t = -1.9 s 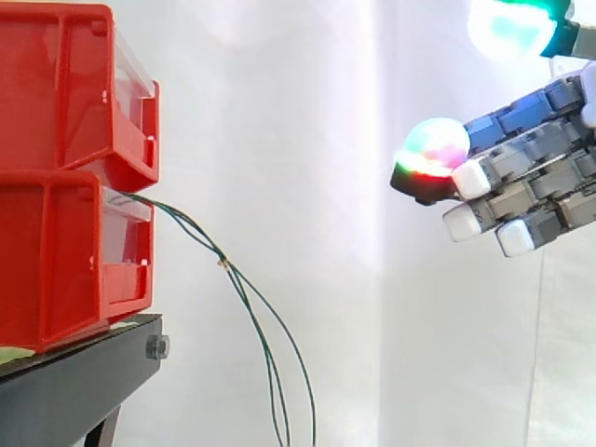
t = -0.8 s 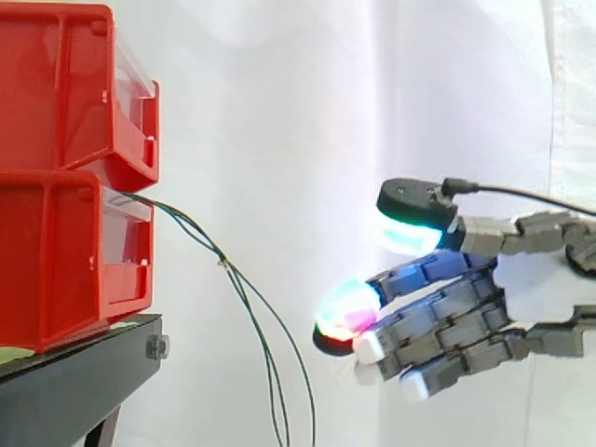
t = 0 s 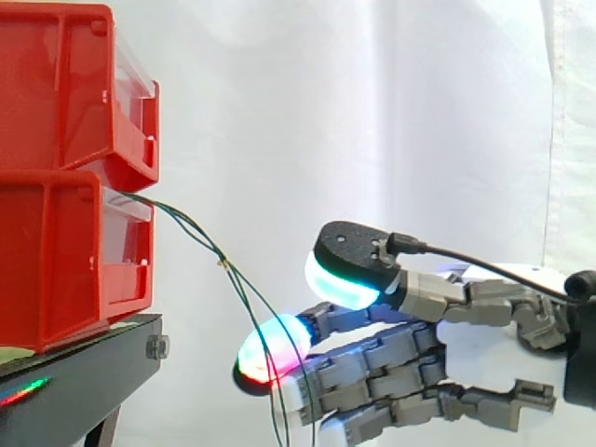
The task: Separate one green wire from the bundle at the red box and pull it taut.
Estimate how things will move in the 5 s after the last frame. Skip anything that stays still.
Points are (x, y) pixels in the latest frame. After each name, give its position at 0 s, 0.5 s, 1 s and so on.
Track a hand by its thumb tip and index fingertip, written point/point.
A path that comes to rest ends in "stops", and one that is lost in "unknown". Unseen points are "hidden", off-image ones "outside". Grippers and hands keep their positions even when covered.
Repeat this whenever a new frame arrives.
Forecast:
green wire bundle: (248, 296) (248, 297) (250, 297) (253, 297) (254, 297) (255, 296) (264, 292) (284, 273) (305, 253) (325, 236) (334, 230)
five-fingered robot hand: (313, 281)/(253, 335) (273, 289)/(204, 349) (251, 265)/(172, 333) (244, 237)/(158, 312) (249, 234)/(165, 307) (253, 232)/(179, 305) (260, 213)/(202, 282) (259, 193)/(225, 245) (259, 186)/(247, 223) (265, 181)/(270, 210) (271, 182)/(285, 204)

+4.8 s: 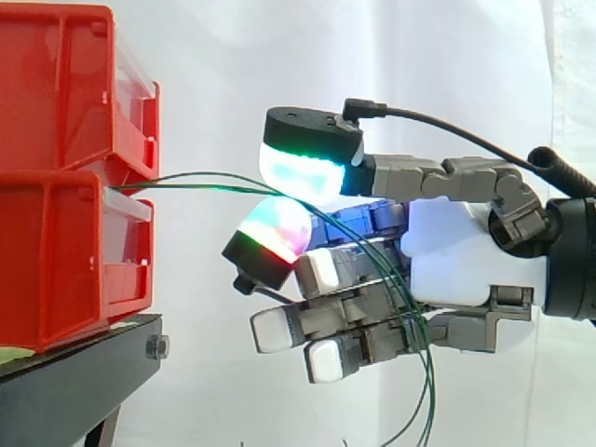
green wire bundle: (337, 226) (330, 235) (322, 243) (320, 243) (317, 243) (317, 240) (327, 225) (329, 219) (343, 214) (348, 221) (350, 216)
five-fingered robot hand: (269, 179)/(284, 202) (273, 186)/(286, 207) (277, 194)/(288, 212) (280, 197)/(288, 219) (283, 200)/(288, 225) (282, 195)/(286, 224) (266, 169)/(279, 200) (267, 172)/(283, 198) (271, 139)/(292, 191) (271, 168)/(292, 188) (270, 163)/(296, 184)

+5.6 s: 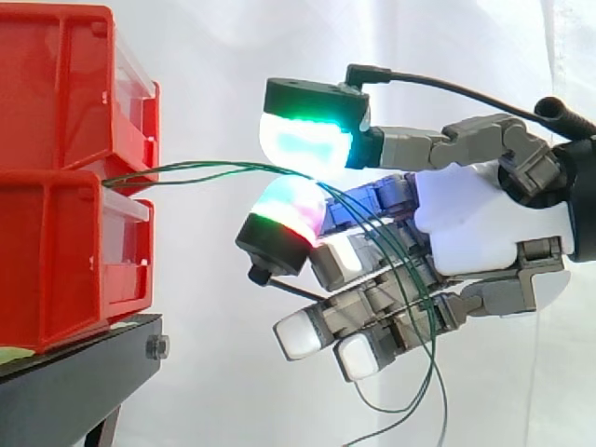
green wire bundle: (352, 210) (347, 208) (345, 210) (350, 223) (343, 222) (340, 216) (345, 211) (342, 210) (356, 203) (370, 196) (365, 200)
five-fingered robot hand: (269, 156)/(301, 179) (271, 149)/(301, 182) (273, 149)/(301, 187) (282, 184)/(301, 197) (294, 205)/(298, 194) (280, 175)/(298, 193) (289, 176)/(292, 180) (282, 167)/(296, 185) (284, 153)/(303, 173) (286, 138)/(310, 161) (293, 145)/(309, 164)

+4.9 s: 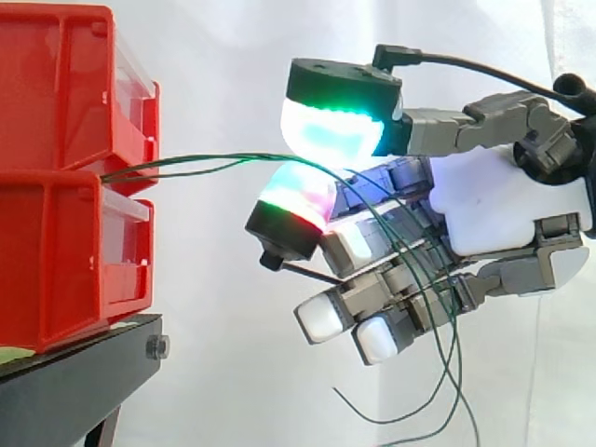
green wire bundle: (371, 200) (357, 215) (346, 233) (368, 200) (385, 191) (394, 189) (393, 190) (389, 193) (389, 194) (388, 195) (392, 199)
five-fingered robot hand: (292, 144)/(310, 164) (301, 171)/(314, 185) (310, 203)/(319, 212) (295, 151)/(316, 174) (317, 147)/(335, 163) (327, 127)/(345, 161) (330, 134)/(348, 163) (335, 152)/(349, 165) (337, 153)/(349, 166) (339, 155)/(349, 167) (339, 147)/(349, 171)

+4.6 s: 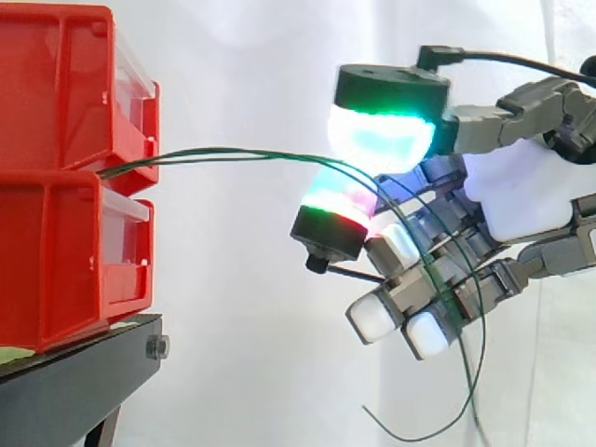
green wire bundle: (388, 196) (393, 200) (392, 198) (403, 207) (429, 197) (438, 210) (435, 227) (435, 229) (435, 228) (430, 225) (428, 223)
five-fingered robot hand: (339, 156)/(349, 168) (339, 144)/(349, 172) (330, 160)/(349, 173) (373, 176)/(372, 183) (387, 171)/(401, 183) (404, 187)/(418, 198) (422, 210)/(417, 213) (418, 212)/(415, 216) (407, 207)/(416, 217) (414, 206)/(413, 215) (394, 192)/(410, 213)

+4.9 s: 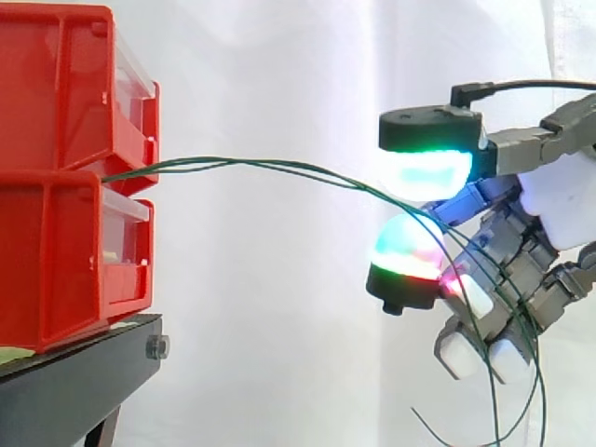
green wire bundle: (428, 222) (425, 227) (415, 217) (415, 201) (428, 187) (448, 158) (467, 136) (469, 145) (464, 150) (462, 153) (467, 155)
five-fingered robot hand: (389, 186)/(413, 213) (415, 213)/(401, 212) (402, 205)/(398, 209) (400, 191)/(395, 192) (405, 167)/(394, 171) (391, 118)/(405, 141) (401, 101)/(413, 112) (408, 110)/(414, 119) (389, 108)/(416, 126) (394, 116)/(416, 133) (390, 112)/(415, 135)

